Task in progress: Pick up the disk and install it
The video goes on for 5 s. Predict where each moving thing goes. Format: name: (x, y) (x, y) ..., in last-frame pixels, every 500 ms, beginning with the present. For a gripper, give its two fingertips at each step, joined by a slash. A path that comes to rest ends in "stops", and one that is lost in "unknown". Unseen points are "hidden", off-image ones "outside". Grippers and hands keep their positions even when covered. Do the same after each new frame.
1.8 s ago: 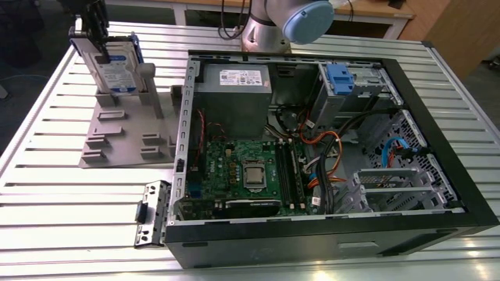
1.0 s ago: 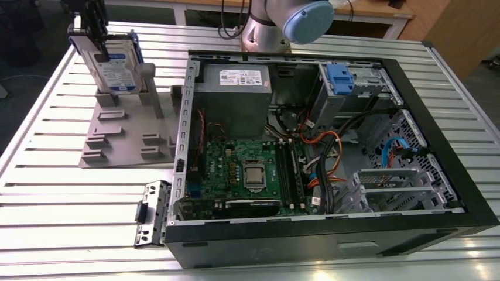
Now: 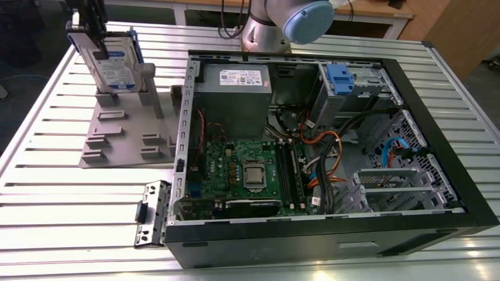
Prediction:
hard disk in blue caddy: (112, 63) (112, 62) (112, 61) (111, 60) (111, 59) (110, 58) (110, 57) (110, 55) stops
gripper: (106, 52)/(104, 60) (106, 51)/(103, 59) (105, 50)/(103, 58) (105, 48)/(102, 57) (104, 47)/(102, 56) (104, 46)/(101, 54) (103, 45)/(100, 53) (103, 43)/(100, 52) (102, 42)/(99, 50) stops

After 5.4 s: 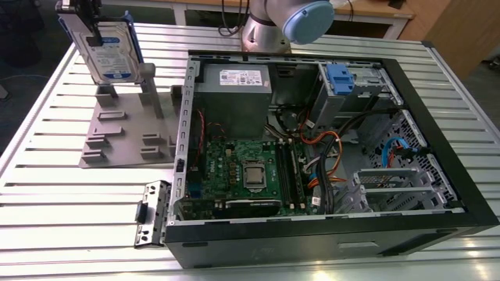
hard disk in blue caddy: (108, 51) (107, 49) (107, 48) (107, 47) (106, 46) (106, 44) (105, 43) (105, 42) stops
gripper: (100, 38)/(98, 47) (100, 37)/(97, 46) (99, 36)/(96, 44) (99, 34)/(96, 43) (98, 32)/(95, 41) (97, 31)/(94, 39) (97, 29)/(94, 38) (96, 28)/(93, 36) (95, 26)/(92, 35) stops

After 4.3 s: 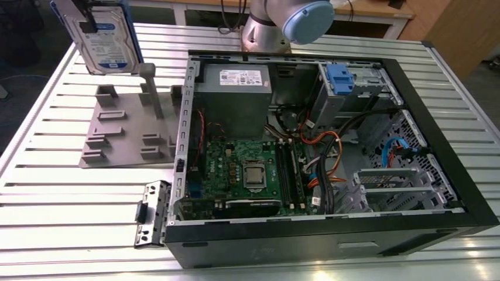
hard disk in blue caddy: (104, 40) (104, 39) (103, 37) (103, 36) (102, 35) (102, 34) (101, 33) (101, 31) stops
gripper: (95, 26)/(92, 34) (94, 24)/(91, 33) (94, 23)/(91, 31) (93, 21)/(90, 30) (93, 20)/(89, 28) (92, 18)/(88, 26) (91, 16)/(88, 25) (90, 14)/(87, 23) (90, 13)/(86, 21) stops

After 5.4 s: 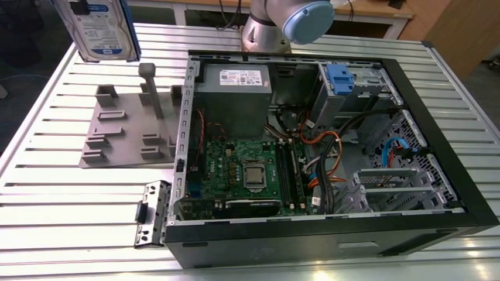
hard disk in blue caddy: (99, 27) (99, 26) (99, 25) (98, 24) (98, 23) (97, 22) (97, 21) (97, 20) stops
gripper: (87, 8)/(84, 16) (87, 6)/(83, 14) (86, 4)/(82, 12) (85, 2)/(81, 11) (85, 1)/(81, 9) outside/(80, 7) outside/(79, 6) outside/(78, 4) outside/(77, 1) outside outside

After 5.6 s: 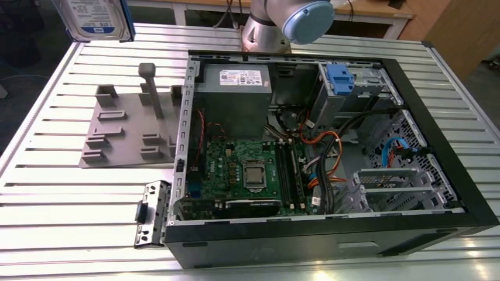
hard disk in blue caddy: (95, 16) (94, 14) (94, 13) (93, 11) (92, 10) (93, 9) (94, 9) (100, 10) (106, 10) (112, 10) (117, 10)

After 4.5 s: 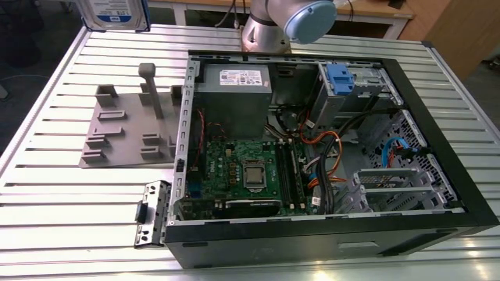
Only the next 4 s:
hard disk in blue caddy: (112, 10) (117, 10) (122, 11) (127, 11) (129, 11) (131, 11) stops

